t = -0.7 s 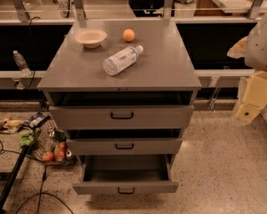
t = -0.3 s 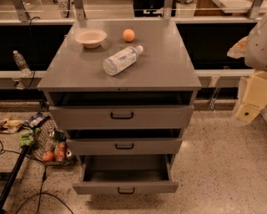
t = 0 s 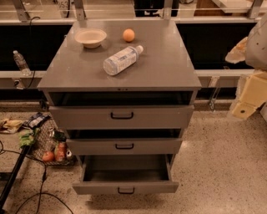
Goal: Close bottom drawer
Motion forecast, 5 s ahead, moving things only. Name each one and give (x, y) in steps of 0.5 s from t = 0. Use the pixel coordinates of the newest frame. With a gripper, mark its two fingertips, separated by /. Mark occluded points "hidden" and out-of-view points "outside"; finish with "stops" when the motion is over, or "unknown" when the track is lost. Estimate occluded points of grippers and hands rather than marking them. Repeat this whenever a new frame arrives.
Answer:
robot gripper with yellow fingers: (226, 59)/(230, 117) (210, 100)/(210, 124) (190, 137)/(190, 148) (174, 162)/(174, 169) (172, 163)/(173, 169) (170, 169)/(171, 175) (165, 175)/(165, 179) (160, 180)/(160, 183) (160, 183)/(160, 186) (160, 189)/(161, 192) (159, 190)/(159, 194)

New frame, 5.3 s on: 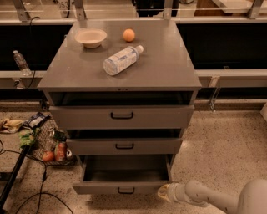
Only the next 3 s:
gray bottom drawer with black handle: (126, 176) (126, 173) (126, 169) (126, 166) (126, 163) stops
robot gripper with yellow fingers: (158, 191)/(158, 194) (157, 187)/(157, 190) (156, 181)/(156, 184) (154, 174)/(154, 177) (153, 168)/(154, 171) (156, 174)/(156, 179) (159, 180)/(159, 187)

